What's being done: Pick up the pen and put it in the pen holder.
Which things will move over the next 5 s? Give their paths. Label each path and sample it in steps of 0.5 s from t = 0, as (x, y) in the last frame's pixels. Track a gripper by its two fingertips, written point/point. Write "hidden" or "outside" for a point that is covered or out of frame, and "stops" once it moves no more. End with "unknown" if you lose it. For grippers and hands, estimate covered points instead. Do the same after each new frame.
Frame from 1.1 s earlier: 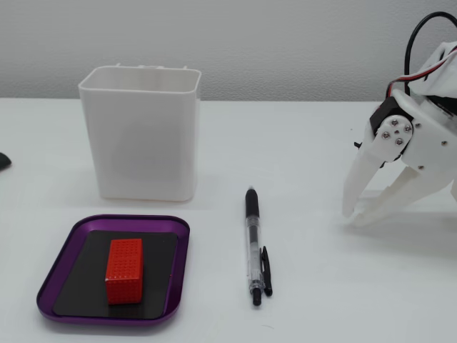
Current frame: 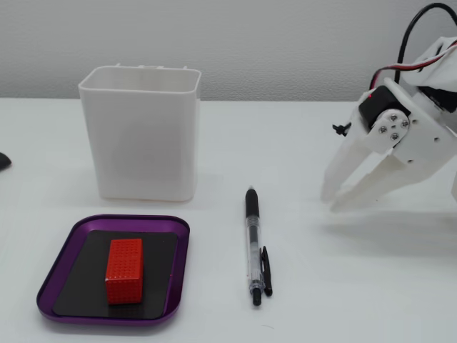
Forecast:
black and clear pen: (255, 247) (255, 247) (255, 247) (255, 247) (258, 247) (288, 252) (271, 105) hidden (102, 36) (100, 36) (77, 51)
white robot gripper: (324, 201)/(333, 210) (294, 104)/(323, 134) (248, 174)/(324, 179) (207, 218)/(283, 227) (244, 249)/(298, 251) (274, 250)/(297, 249) (262, 99)/(280, 105) outside (104, 27)/(113, 46) (101, 28)/(109, 46) (79, 41)/(90, 62)

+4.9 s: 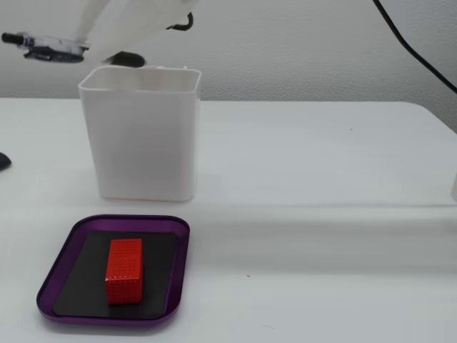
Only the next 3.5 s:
black and clear pen: (77, 51) (77, 54) (74, 68) (97, 201) (103, 199) stops
white robot gripper: (79, 41)/(90, 62) (79, 42)/(89, 62) (76, 44)/(84, 59) (71, 37)/(88, 56) outside outside outside (341, 217)/(349, 226)

